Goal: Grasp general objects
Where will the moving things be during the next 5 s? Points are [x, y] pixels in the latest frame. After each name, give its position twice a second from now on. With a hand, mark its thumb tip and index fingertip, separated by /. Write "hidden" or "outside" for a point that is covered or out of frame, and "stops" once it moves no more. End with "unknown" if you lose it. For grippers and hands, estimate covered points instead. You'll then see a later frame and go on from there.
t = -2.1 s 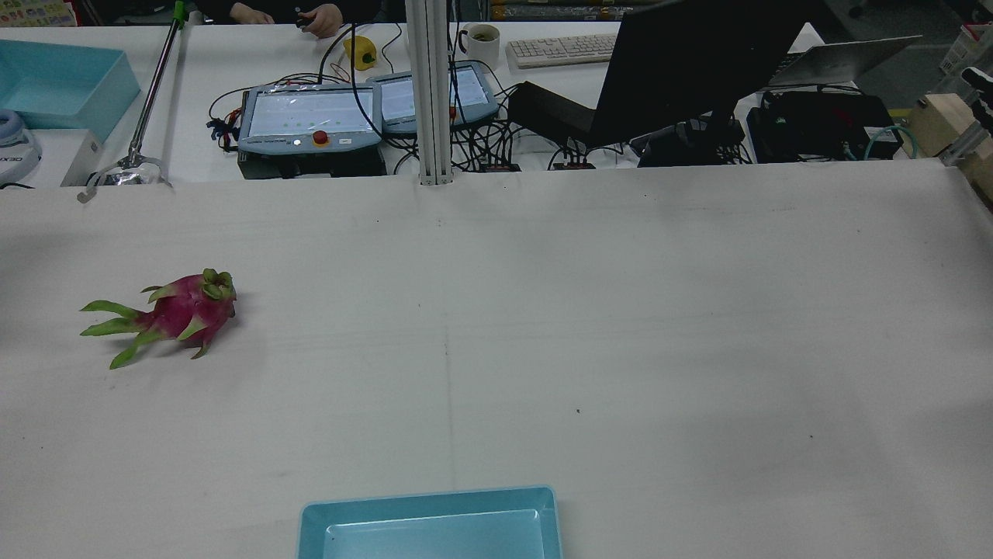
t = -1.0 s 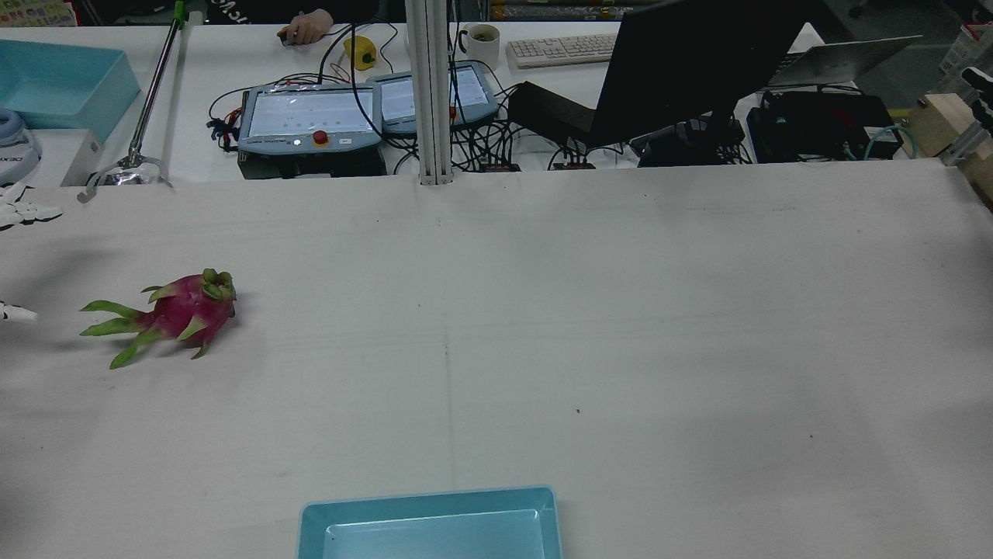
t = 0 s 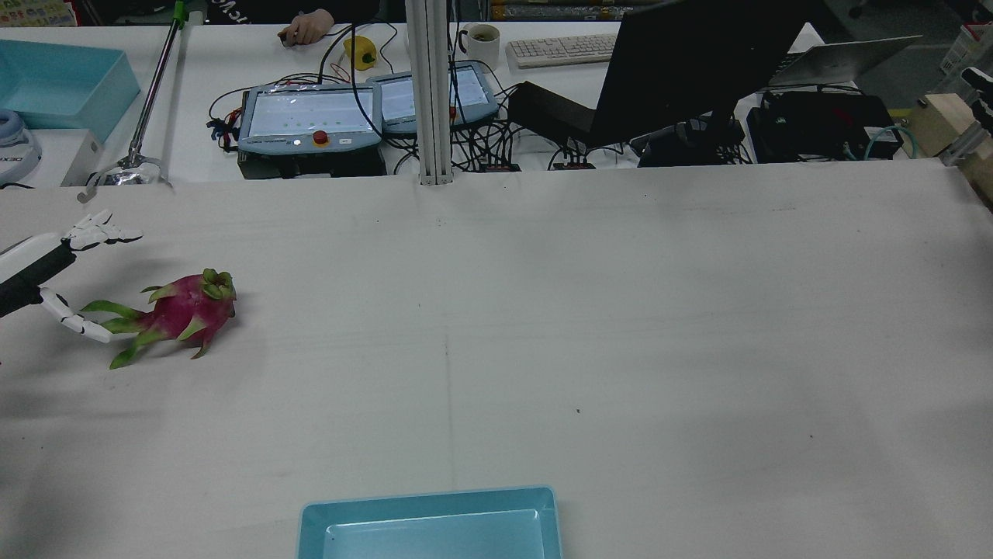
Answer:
pink dragon fruit: [180, 314] [180, 314] [182, 315] [186, 317] [209, 329] [229, 323] [245, 324] [259, 321] [256, 330] [253, 320] [253, 320]
white five-fingered robot hand: [110, 337]/[141, 236] [152, 358]/[176, 255] [163, 358]/[183, 262] [168, 351]/[174, 284] [188, 363]/[189, 306] [192, 357]/[197, 317] [203, 351]/[208, 318] [208, 323]/[220, 305] [194, 303]/[216, 278] [175, 283]/[214, 201] [206, 267]/[214, 157]

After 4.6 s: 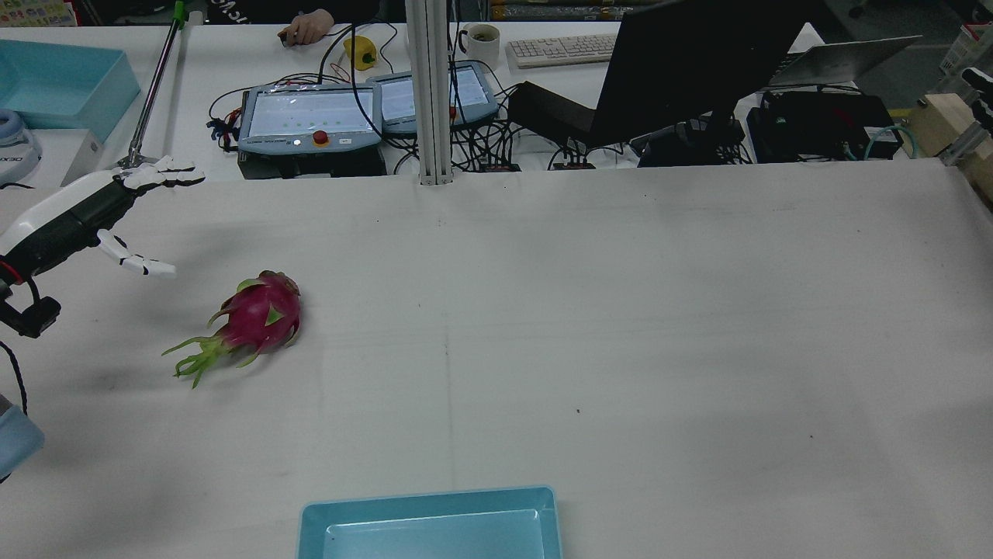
pink dragon fruit: [253, 320] [253, 320] [253, 320] [253, 320] [253, 320] [251, 324] [247, 332] [256, 313] [269, 281] [288, 294] [352, 406]
white five-fingered robot hand: [174, 270]/[205, 179] [218, 266]/[217, 149] [246, 313]/[255, 195] [254, 333]/[267, 220] [262, 353]/[278, 245] [265, 364]/[281, 269] [264, 368]/[278, 292] [270, 350]/[293, 279] [273, 320]/[317, 253] [278, 335]/[348, 264] [331, 454]/[420, 383]

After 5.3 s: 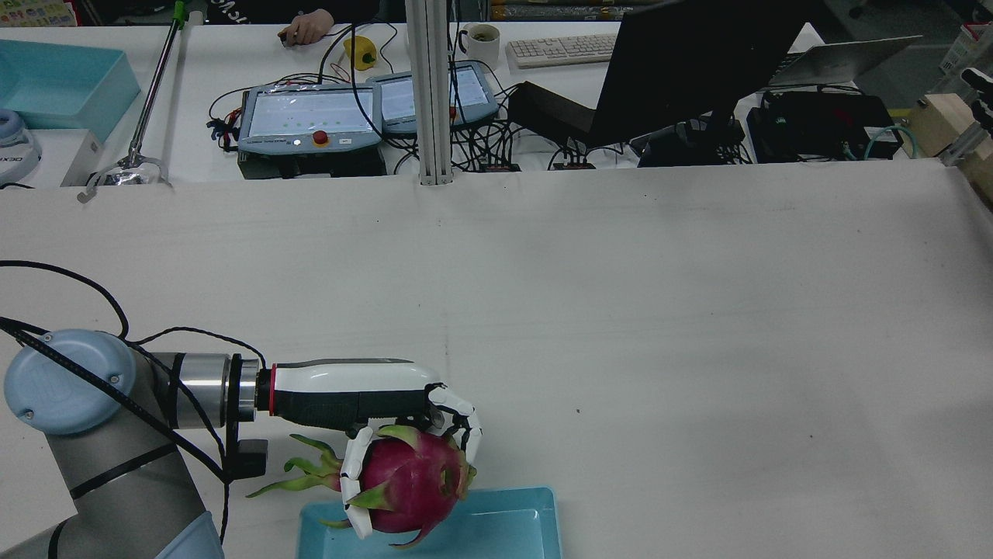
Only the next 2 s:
pink dragon fruit: [396, 483] [411, 534] [417, 557] [425, 557] [425, 557]
white five-fingered robot hand: [366, 534]/[469, 464] [368, 557]/[489, 529] [356, 557]/[499, 548] [335, 535]/[475, 498] [315, 495]/[425, 444]

